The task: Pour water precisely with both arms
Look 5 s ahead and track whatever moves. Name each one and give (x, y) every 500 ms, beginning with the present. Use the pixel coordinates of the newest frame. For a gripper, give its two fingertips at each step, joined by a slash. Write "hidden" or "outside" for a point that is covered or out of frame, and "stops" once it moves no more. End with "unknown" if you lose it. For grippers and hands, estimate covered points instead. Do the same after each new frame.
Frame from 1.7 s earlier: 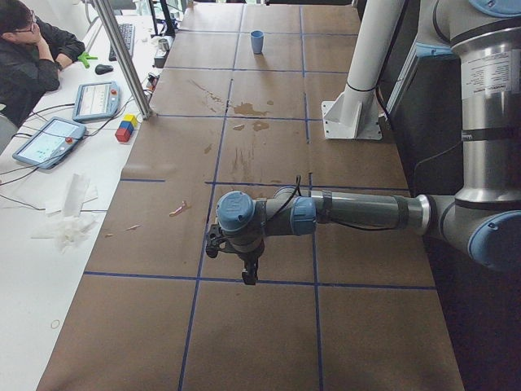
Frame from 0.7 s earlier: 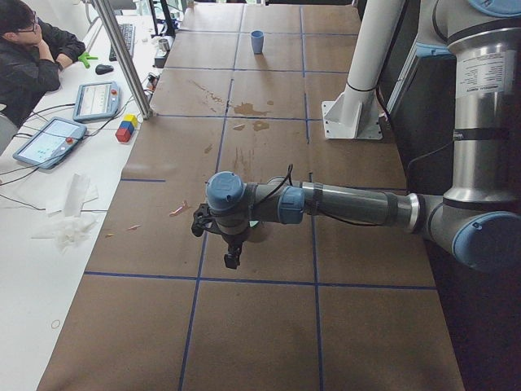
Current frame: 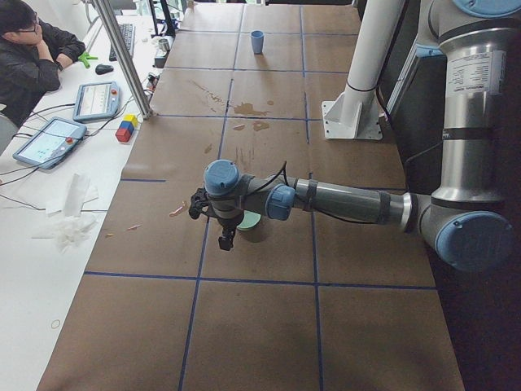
light green bowl: (247, 220) (246, 220) (244, 221) (242, 219) (242, 214) (242, 197) (244, 157) (247, 116) (248, 114) stops
robot's left gripper: (230, 246)/(238, 220) (237, 241)/(239, 217) (244, 241)/(243, 219) (247, 237)/(247, 223) (247, 229)/(247, 229) (241, 207)/(241, 206) (241, 153)/(241, 153) (250, 126)/(250, 126) (250, 123)/(250, 122) stops

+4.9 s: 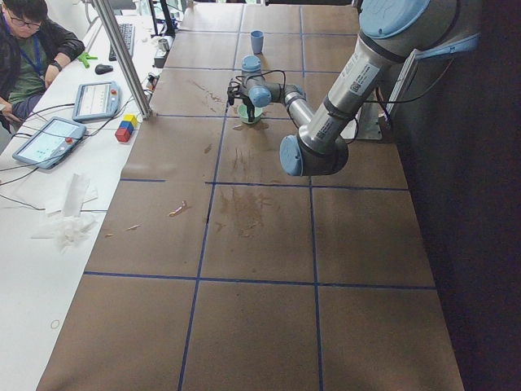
robot's left gripper: (251, 122)/(251, 120) (251, 124)/(250, 113) (246, 131)/(245, 116) (242, 147)/(243, 130) stops
robot's right gripper: (269, 7)/(266, 0) (268, 6)/outside (266, 5)/outside (263, 5)/outside (258, 15)/(257, 10) (262, 33)/(262, 27) (268, 39)/(267, 32) (268, 43)/(267, 35) (265, 47)/(265, 39) (262, 50)/(262, 42) (260, 50)/(260, 42)

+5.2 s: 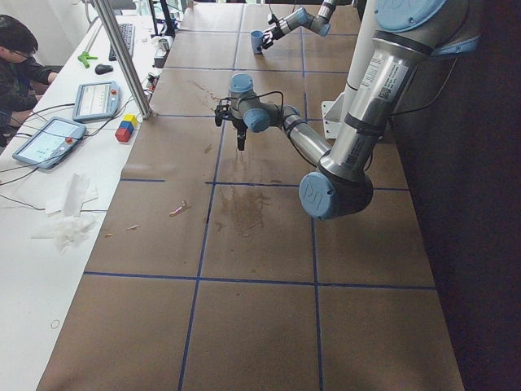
blue cup: (257, 42) (257, 42) (257, 42) (256, 42) (256, 42) (253, 38) (248, 42) (245, 46) (244, 51) (245, 59) (245, 68)
robot's right gripper: (259, 50)/(259, 42) (257, 48)/(258, 40) (256, 48)/(257, 40) (256, 48)/(256, 40) (255, 47)/(255, 39) (253, 44)/(252, 36) (247, 47)/(245, 38) (245, 51)/(242, 42) (244, 58)/(239, 48) (241, 67)/(236, 55) (246, 76)/(241, 61)

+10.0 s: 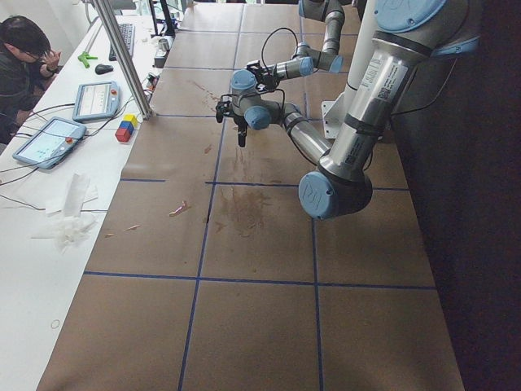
blue cup: hidden hidden hidden (239, 68) (231, 53) (232, 45) (238, 41) (243, 37) (246, 37) (248, 39) (249, 41)
robot's right gripper: (247, 87)/(242, 73) (247, 87)/(241, 72) (244, 89)/(239, 73) (238, 78)/(234, 66) (231, 62)/(229, 53) (232, 46)/(231, 38) (241, 39)/(240, 32) (244, 42)/(243, 35) (248, 43)/(247, 36) stops

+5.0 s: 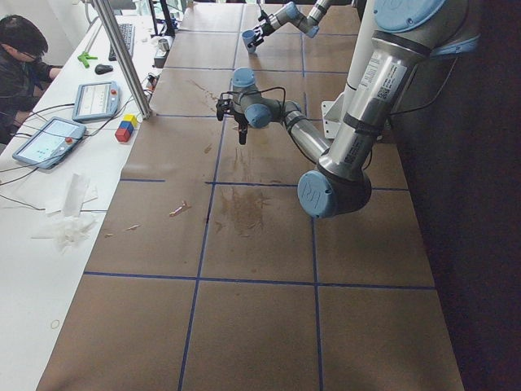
robot's right gripper: (249, 47)/(249, 39) (250, 47)/(249, 39) (251, 46)/(249, 38) (253, 46)/(251, 38) (259, 45)/(257, 38) (268, 41)/(265, 34) (274, 37)/(270, 30) (273, 26)/(269, 20) (271, 16)/(267, 10) stops

